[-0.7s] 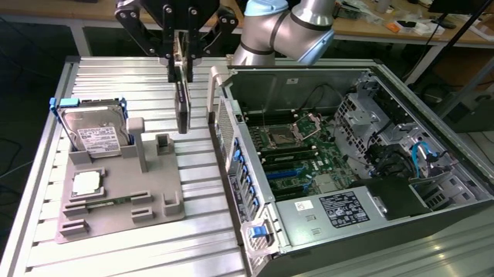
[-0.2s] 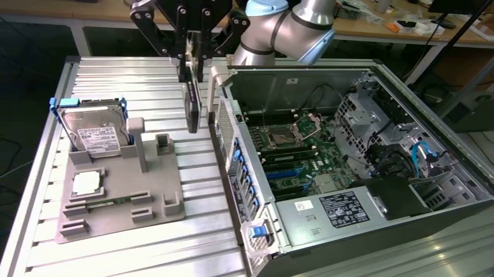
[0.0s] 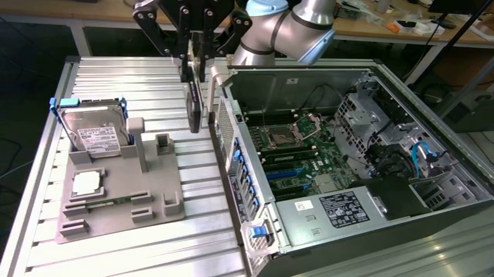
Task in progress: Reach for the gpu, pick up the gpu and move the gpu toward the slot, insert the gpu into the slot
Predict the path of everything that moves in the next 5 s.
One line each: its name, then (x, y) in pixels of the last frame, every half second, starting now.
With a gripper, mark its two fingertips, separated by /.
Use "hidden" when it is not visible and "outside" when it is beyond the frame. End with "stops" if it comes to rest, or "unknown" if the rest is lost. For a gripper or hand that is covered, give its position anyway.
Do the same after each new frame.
graphics card: (194, 88) (206, 89) (216, 90) (224, 91) (232, 91) (240, 90) (249, 90) (256, 90) (263, 90) (269, 89) (276, 89)
gripper: (201, 78)/(189, 78) (211, 78)/(199, 78) (220, 77)/(208, 77) (229, 77)/(217, 77) (237, 77)/(226, 77) (246, 77)/(235, 77) (254, 76)/(243, 76) (262, 76)/(251, 76) (269, 76)/(259, 76) (276, 76)/(266, 76) (282, 76)/(272, 75)

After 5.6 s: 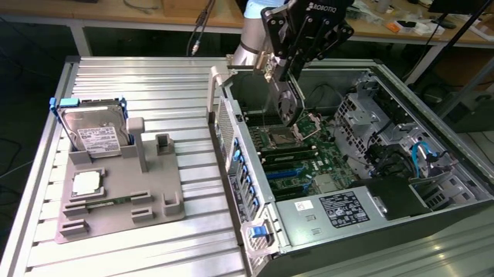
graphics card: (284, 88) (291, 88) (297, 88) (303, 88) (305, 88) (306, 89) (311, 90) (315, 90) (322, 89) (328, 89) (333, 90)
gripper: (292, 75)/(282, 75) (298, 75)/(289, 75) (306, 75)/(297, 75) (311, 75)/(302, 75) (312, 77)/(303, 76) (314, 78)/(305, 78) (319, 79)/(310, 79) (324, 79)/(315, 79) (330, 79)/(321, 79) (337, 79)/(329, 79) (344, 79)/(336, 80)

